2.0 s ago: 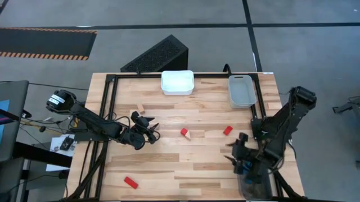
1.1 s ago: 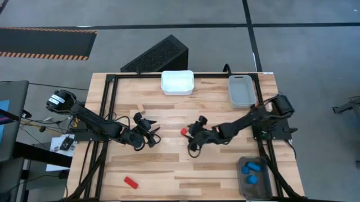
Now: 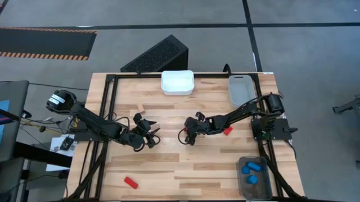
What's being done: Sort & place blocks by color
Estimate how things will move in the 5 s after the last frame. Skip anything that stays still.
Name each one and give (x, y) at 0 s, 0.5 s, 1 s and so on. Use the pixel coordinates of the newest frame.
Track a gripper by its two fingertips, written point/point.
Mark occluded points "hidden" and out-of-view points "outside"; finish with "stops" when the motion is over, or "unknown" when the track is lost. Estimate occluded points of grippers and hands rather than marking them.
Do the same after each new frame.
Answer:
small red cube: (185, 131) (183, 133) (181, 135) (181, 133) (180, 136) (179, 136) (179, 134) (179, 131) (179, 130) (178, 128) (179, 105)
robot's left gripper: (157, 122)/(160, 128) (161, 125)/(164, 130) (171, 129)/(173, 135) (168, 126)/(172, 135) (173, 128)/(176, 139) (178, 130)/(181, 141) (177, 129)/(180, 137) (177, 127)/(180, 134) (178, 125)/(182, 133) (179, 126)/(181, 130) (179, 102)/(181, 106)
robot's right gripper: (186, 130)/(188, 126) (181, 134)/(182, 130) (176, 138)/(177, 134) (181, 133)/(181, 129) (179, 140)/(179, 135) (179, 139)/(179, 135) (179, 136)/(179, 132) (179, 133)/(179, 130) (179, 132)/(179, 129) (178, 132)/(178, 127) (188, 115)/(191, 109)

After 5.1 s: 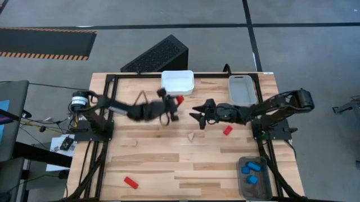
small red cube: (179, 99) (178, 86) (177, 78) hidden hidden hidden hidden (171, 85) stops
robot's left gripper: (179, 96)/(181, 100) (176, 77)/(178, 81) (173, 78)/(175, 81) (174, 77)/(175, 83) (174, 86)/(176, 90) (174, 101)/(175, 105) (170, 111)/(171, 114) (172, 117)/(173, 120) (172, 117)/(173, 120) (170, 118)/(171, 121) (173, 119)/(173, 122)
robot's right gripper: (189, 114)/(192, 108) (192, 106)/(196, 100) (193, 102)/(198, 97) (196, 97)/(201, 92) (202, 101)/(206, 95) (221, 129)/(223, 122) (229, 137)/(228, 129) (229, 135)/(227, 127) (217, 136)/(216, 128) (212, 140)/(211, 131) (211, 139)/(211, 131)

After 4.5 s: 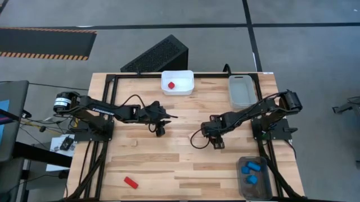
short red block: hidden hidden hidden (188, 122) (186, 116) (185, 116) (185, 116) (185, 115) (185, 115) (185, 114) (185, 112)
robot's left gripper: (170, 118)/(171, 121) (173, 119)/(173, 122) (175, 118)/(176, 126) (176, 115)/(179, 122) (179, 108)/(181, 114) (179, 110)/(182, 115) (184, 115)/(186, 120) (183, 111)/(186, 116) stops
robot's right gripper: (212, 140)/(211, 131) (211, 139)/(211, 131) (200, 137)/(200, 133) (185, 122)/(187, 117) (183, 118)/(185, 113) (183, 118)/(184, 112) (183, 120)/(184, 114) (183, 118)/(184, 112) (183, 118)/(184, 113) (183, 118)/(184, 112) (183, 117)/(186, 110)

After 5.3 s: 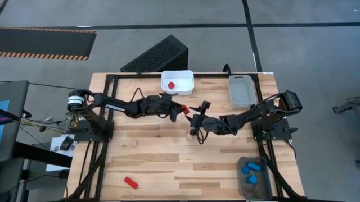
short red block: (185, 109) (180, 94) (173, 83) (171, 79) (174, 81) stops
robot's left gripper: (183, 106)/(185, 108) (180, 95)/(181, 97) (171, 78)/(174, 81) (171, 76)/(174, 78) (167, 75)/(172, 79) (161, 86)/(166, 91) (154, 113)/(156, 118) (154, 126)/(155, 131) (144, 150)/(144, 156) (141, 161)/(140, 167) (141, 161)/(141, 167)
robot's right gripper: (185, 115)/(189, 107) (186, 114)/(190, 106) (186, 114)/(190, 105) (187, 114)/(191, 105) (187, 112)/(192, 104) (186, 121)/(189, 112) (180, 129)/(181, 120) (168, 138)/(169, 128) (150, 160)/(151, 150) (142, 174)/(145, 163) (139, 177)/(143, 168)

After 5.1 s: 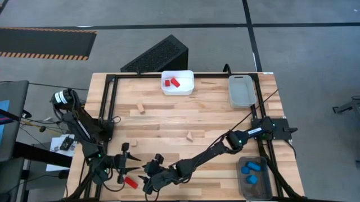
long red block: (131, 182) (131, 182) (131, 182) (131, 182) (132, 182) (136, 180) (142, 174) (144, 171) (144, 169) (144, 164) (142, 155)
robot's left gripper: (141, 161)/(140, 167) (135, 164)/(134, 171) (134, 163)/(133, 170) (129, 172)/(127, 178) (130, 180)/(127, 185) (136, 176)/(134, 182) (141, 171)/(141, 175) (144, 169)/(143, 173) (144, 168)/(143, 174) (144, 161)/(143, 171) (141, 147)/(142, 157)
robot's right gripper: (139, 177)/(143, 168) (134, 172)/(138, 162) (130, 167)/(134, 157) (134, 178)/(137, 167) (140, 185)/(141, 174) (140, 184)/(142, 174) (146, 180)/(147, 170) (148, 173)/(149, 167) (147, 172)/(148, 168) (154, 164)/(155, 160) (161, 148)/(162, 144)

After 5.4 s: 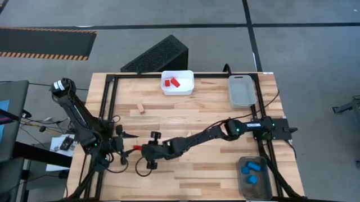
long red block: (141, 148) (138, 159) (134, 150) (136, 134) (152, 125) (164, 111) (168, 97) (172, 84) hidden hidden hidden
robot's left gripper: (139, 137)/(140, 147) (135, 141)/(136, 151) (135, 136)/(137, 146) (134, 126)/(137, 135) (134, 122)/(138, 131) (134, 110)/(140, 116) (149, 98)/(154, 105) (158, 90)/(162, 97) (155, 87)/(160, 94) (154, 89)/(158, 96) (149, 98)/(153, 105)
robot's right gripper: (144, 150)/(145, 146) (142, 159)/(143, 154) (138, 153)/(137, 149) (138, 136)/(137, 132) (156, 129)/(155, 124) (166, 115)/(166, 111) (171, 106)/(171, 102) (175, 87)/(176, 84) (176, 87)/(177, 84) (175, 87)/(178, 82) (168, 93)/(170, 88)

